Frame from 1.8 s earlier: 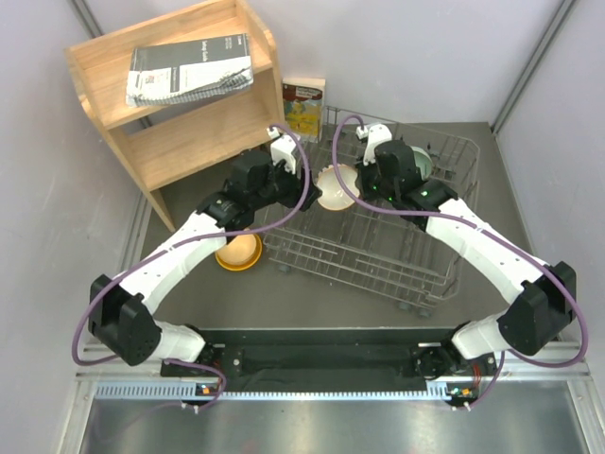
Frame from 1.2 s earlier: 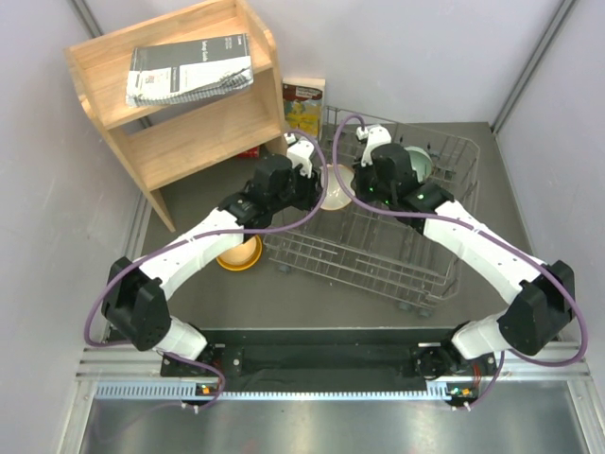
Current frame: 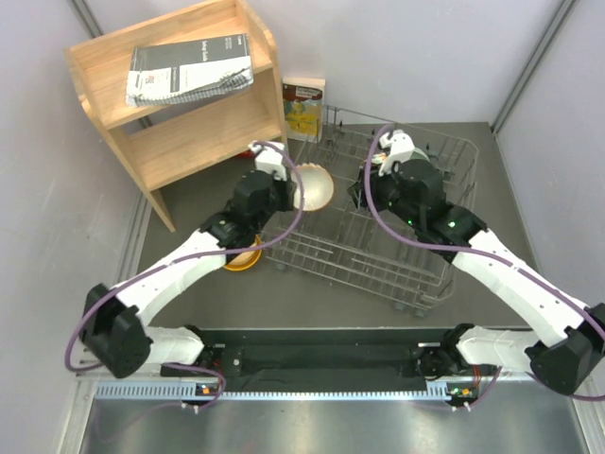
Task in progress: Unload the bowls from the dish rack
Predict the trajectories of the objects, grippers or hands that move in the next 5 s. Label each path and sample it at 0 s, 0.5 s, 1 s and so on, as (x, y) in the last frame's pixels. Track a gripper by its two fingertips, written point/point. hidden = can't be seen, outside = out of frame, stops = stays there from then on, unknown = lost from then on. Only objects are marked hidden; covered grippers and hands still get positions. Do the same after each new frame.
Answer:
white bowl with orange rim: (312, 187) (274, 188) (245, 205) (237, 217) (242, 231) (239, 240) (237, 244) (238, 244) (239, 242) stops
robot's left gripper: (288, 183)/(293, 183) (230, 164)/(236, 164) (221, 211)/(226, 210) (214, 227)/(218, 225) (221, 240)/(226, 239) (216, 249)/(221, 248) (210, 251)/(228, 247) (215, 249)/(216, 249) (217, 248)/(218, 248) stops
robot's right gripper: (350, 187)/(367, 182) (366, 181)/(384, 178) (379, 183)/(398, 180) (385, 182)/(403, 180) (386, 183)/(405, 181) stops

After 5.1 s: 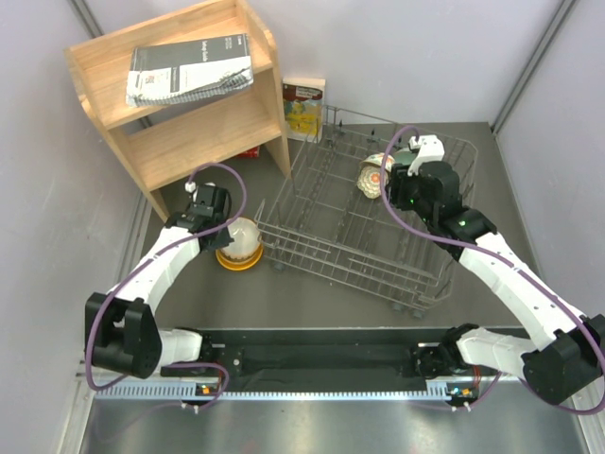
white bowl with orange rim: (239, 238) (231, 215) (199, 223) (195, 240) (198, 245) (198, 249) (195, 252) stops
robot's left gripper: (220, 244)/(221, 244) (208, 223)/(208, 223) (171, 230)/(172, 229) (174, 249)/(174, 248) (179, 255)/(180, 255) (178, 256)/(184, 254) (168, 252)/(182, 247) (169, 223)/(187, 212) (197, 213)/(216, 203) (201, 216)/(219, 206) (203, 218)/(220, 209)
robot's right gripper: (389, 186)/(407, 184) (390, 187)/(408, 186) (390, 187)/(409, 186) (389, 188)/(407, 186) (389, 188)/(408, 187) (389, 189)/(407, 187) (389, 189)/(408, 187) (394, 182)/(422, 181) (378, 163)/(405, 156) (375, 160)/(401, 150) (378, 167)/(403, 157)

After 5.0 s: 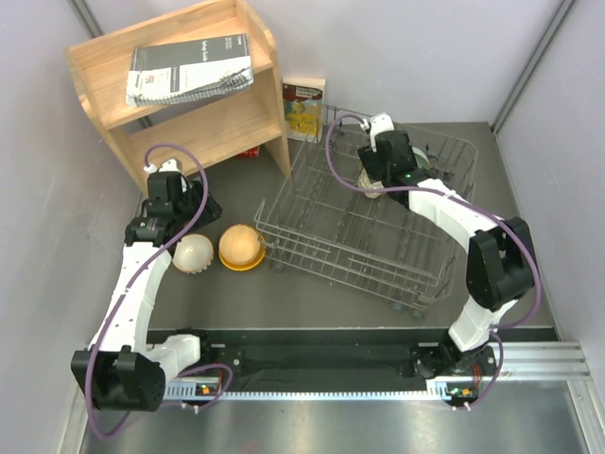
robot's left gripper: (203, 218)/(220, 209) (202, 218)/(220, 210) (205, 221)/(222, 213) (208, 222)/(224, 214) (210, 223)/(226, 216) (210, 223)/(226, 216) (211, 225)/(227, 217) (213, 224)/(229, 216) stops
robot's right gripper: (378, 166)/(403, 157) (376, 165)/(394, 157) (382, 162)/(394, 155) (386, 161)/(395, 156) (387, 159)/(393, 155) (387, 153)/(390, 151) (381, 134)/(404, 123) (372, 156)/(399, 142) (371, 161)/(400, 147) (376, 163)/(404, 150) (387, 160)/(395, 156)

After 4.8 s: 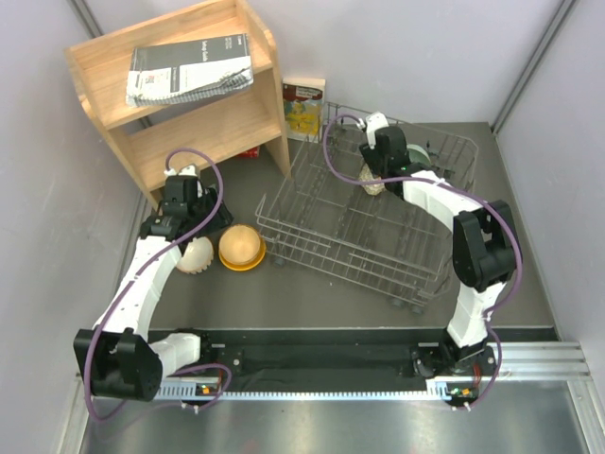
bowl with orange flower and leaves: hidden (376, 157) (378, 160) (380, 162) (382, 160) (386, 158) (380, 113) (378, 115) (351, 153) (318, 178) (297, 177)
small scalloped patterned bowl: (373, 179) (371, 175) (372, 178) (373, 181) (376, 181) (381, 183) (387, 183) (389, 183) (389, 183) hidden hidden
wire dish rack: (368, 206) (365, 203) (366, 205) (368, 209) (371, 210) (377, 211) (382, 211) stops
pale green bowl: (411, 162) (409, 158) (411, 161) (413, 165) (416, 165) (421, 167) (424, 168) (425, 168) hidden (426, 168) (426, 168)
robot's left gripper: (216, 225)/(232, 218) (217, 226)/(233, 219) (218, 227)/(234, 220) (220, 227)/(236, 221) (241, 229)/(257, 225) (250, 228)/(266, 224) (256, 227)/(272, 223) (245, 220)/(267, 215) (235, 192)/(259, 188) (259, 193)/(280, 195) (262, 193)/(282, 197)
robot's right gripper: (380, 162)/(397, 154) (396, 159)/(397, 159) (399, 164)/(400, 164) (401, 165)/(401, 164) (401, 163)/(402, 163) (408, 162)/(408, 161) (401, 99)/(402, 98) (404, 122)/(405, 121) (374, 156)/(375, 156) (330, 189)/(331, 189) (318, 173)/(319, 173)

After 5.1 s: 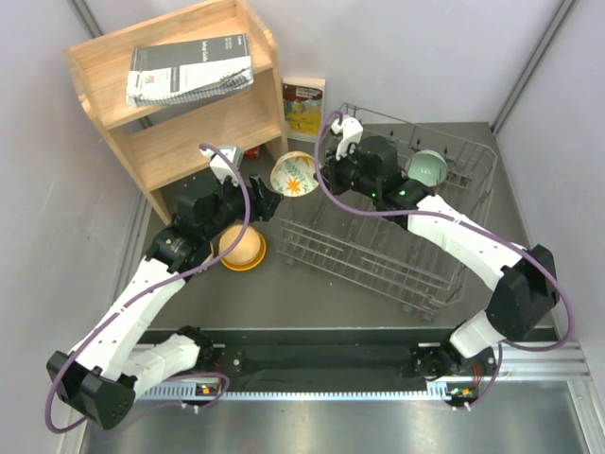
bowl with orange flower and leaves: (294, 174) (287, 183) (278, 187) (262, 186) (239, 186) (216, 198) (199, 237) (191, 247) stops
robot's left gripper: (262, 192)/(282, 195) (256, 194)/(274, 195) (262, 190)/(263, 190) (244, 190)/(244, 190) (221, 192)/(222, 192) (202, 210)/(202, 209) (182, 256)/(183, 255) (179, 264)/(180, 264) (182, 267)/(182, 267) (185, 268)/(187, 265) (180, 270)/(187, 260)
robot's right gripper: (315, 174)/(316, 174) (304, 184)/(305, 184) (298, 189)/(298, 189) (287, 194)/(297, 187) (297, 184)/(315, 174) (348, 170)/(368, 164) (359, 178)/(379, 173) (360, 180)/(381, 175) (360, 180)/(380, 175) stops

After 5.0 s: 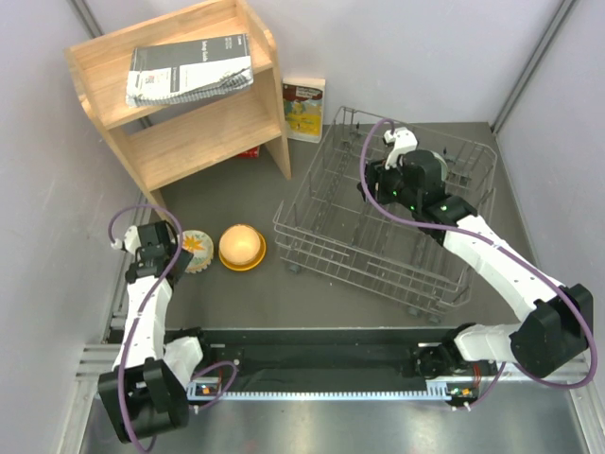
small scalloped patterned bowl: hidden (391, 184) (391, 185) (390, 185) (391, 185) (391, 177) (391, 170) (391, 153) (370, 159) (319, 190) (277, 250)
robot's left gripper: (179, 269)/(185, 259) (157, 227)/(165, 216) (169, 226)/(178, 216) (175, 230)/(183, 220) (179, 232)/(186, 222) (180, 233)/(187, 224) (183, 236)/(191, 227) (187, 231)/(196, 221) (196, 219)/(205, 210) (193, 222)/(204, 212) (188, 225)/(200, 215)
robot's right gripper: (360, 184)/(381, 179) (390, 174)/(419, 171) (386, 167)/(412, 155) (388, 166)/(414, 154) (384, 179)/(409, 166) (391, 174)/(399, 170) (401, 174)/(401, 173) (413, 136)/(414, 136) (376, 154)/(377, 153) (334, 166)/(335, 165) (274, 265)/(275, 264)

